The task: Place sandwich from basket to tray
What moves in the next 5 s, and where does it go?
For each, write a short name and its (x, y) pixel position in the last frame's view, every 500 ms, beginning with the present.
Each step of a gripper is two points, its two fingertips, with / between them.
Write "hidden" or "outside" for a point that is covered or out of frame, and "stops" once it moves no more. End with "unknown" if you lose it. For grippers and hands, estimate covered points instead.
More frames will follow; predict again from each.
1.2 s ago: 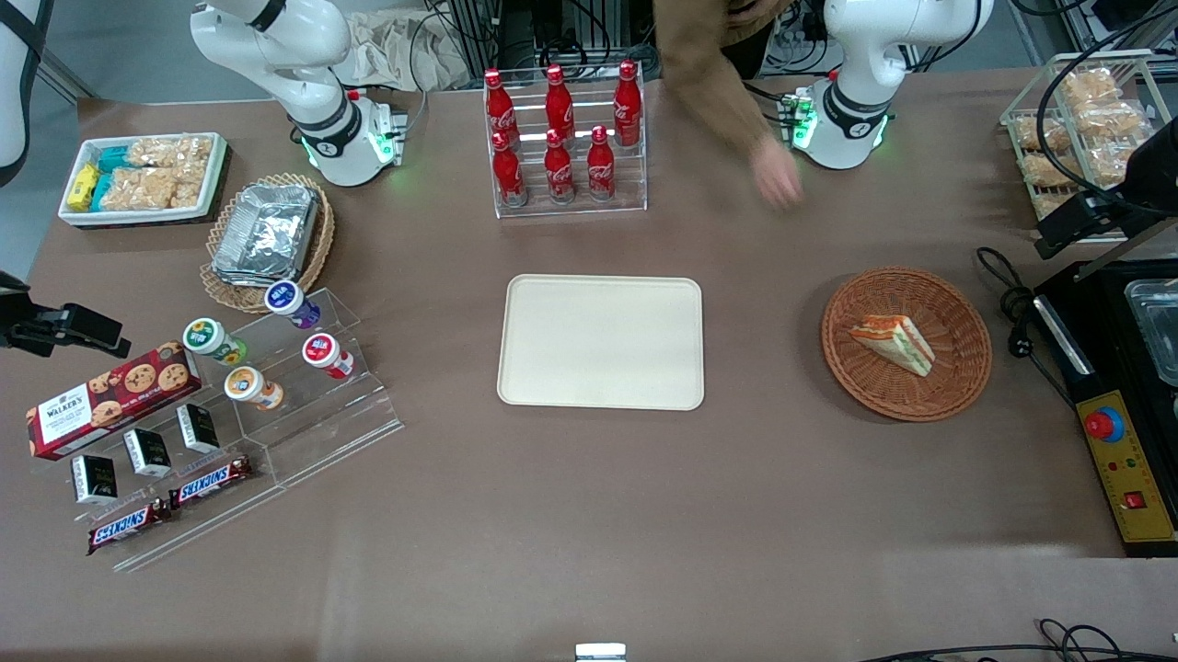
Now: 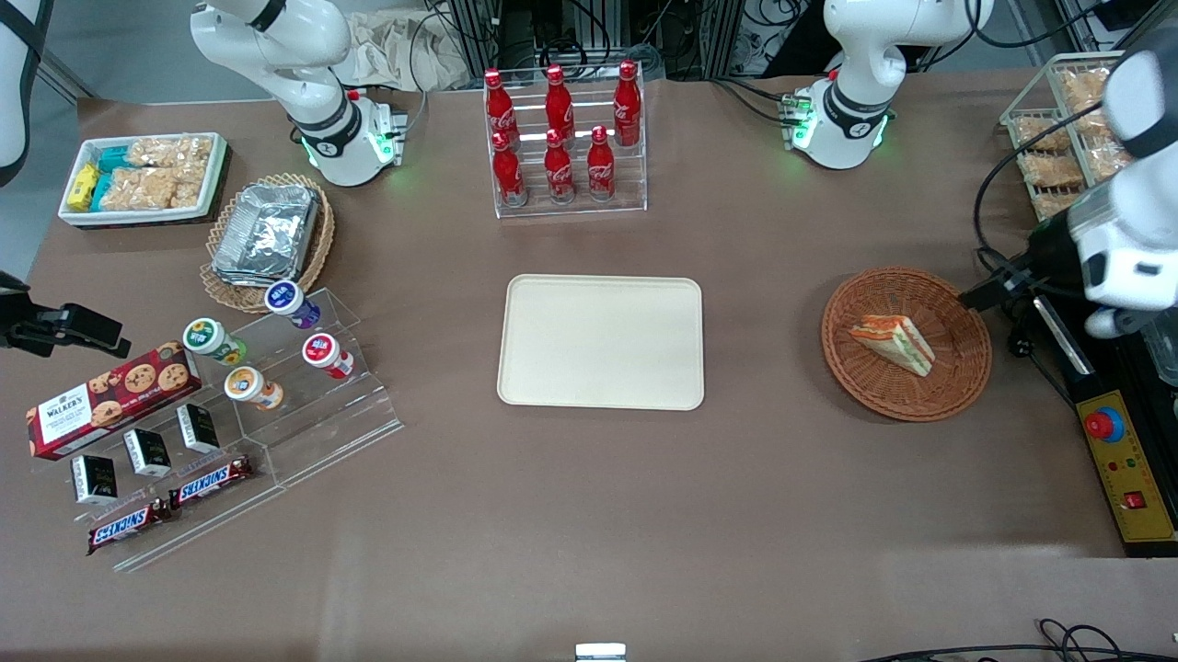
triangular sandwich: (895, 344) (895, 344) (895, 344) (895, 343) (903, 338) (935, 326) (893, 290) (822, 295) (741, 321) (672, 342) (672, 342)
gripper: (965, 305)/(1011, 270) (919, 343)/(947, 304) (897, 348)/(920, 312) (892, 350)/(911, 319) (897, 349)/(905, 336) (938, 330)/(945, 321) (918, 277)/(930, 269) (766, 257)/(779, 254) (676, 289)/(687, 289) (666, 313)/(676, 315) (659, 318)/(684, 321)

